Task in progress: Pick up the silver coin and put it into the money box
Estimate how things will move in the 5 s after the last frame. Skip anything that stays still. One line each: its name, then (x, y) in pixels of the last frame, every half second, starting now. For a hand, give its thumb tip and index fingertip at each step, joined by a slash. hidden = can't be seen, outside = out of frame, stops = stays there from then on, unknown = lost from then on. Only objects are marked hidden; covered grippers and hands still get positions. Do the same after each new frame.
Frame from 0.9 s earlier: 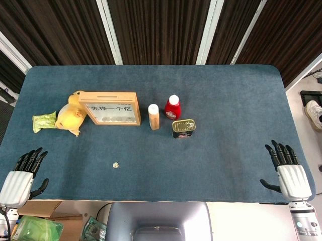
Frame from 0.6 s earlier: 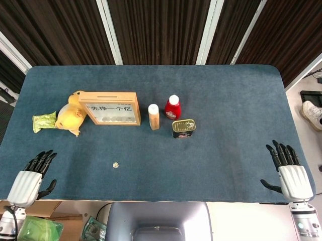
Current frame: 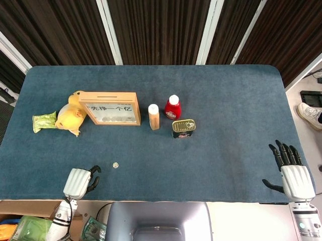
silver coin: (116, 165) (116, 165) (116, 165) (116, 165) (116, 165) (116, 165) hidden hidden (112, 155) (104, 110) (108, 98)
left robot hand: (98, 177)/(100, 172) (109, 171)/(112, 165) (115, 169)/(117, 165) (115, 168)/(117, 164) (115, 168)/(117, 163) (115, 167)/(117, 164) (114, 166)/(115, 164) (114, 165)/(115, 163) (113, 156)/(113, 154) (104, 111)/(104, 109) (108, 99)/(108, 96)
right robot hand: (263, 180)/(269, 145) (265, 179)/(272, 144) (266, 180)/(273, 144) (265, 180)/(272, 145) (266, 180)/(273, 145) (266, 180)/(273, 145) (265, 180)/(272, 145) (265, 180)/(272, 145) (266, 179)/(273, 144) (267, 175)/(276, 140) (269, 172)/(279, 138)

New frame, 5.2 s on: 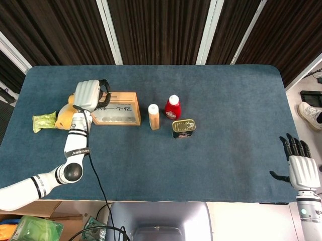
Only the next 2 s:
left robot hand: (109, 94)/(109, 91) (112, 95)/(112, 92) (111, 96)/(111, 94) (109, 95)/(111, 91) (108, 98)/(112, 83)

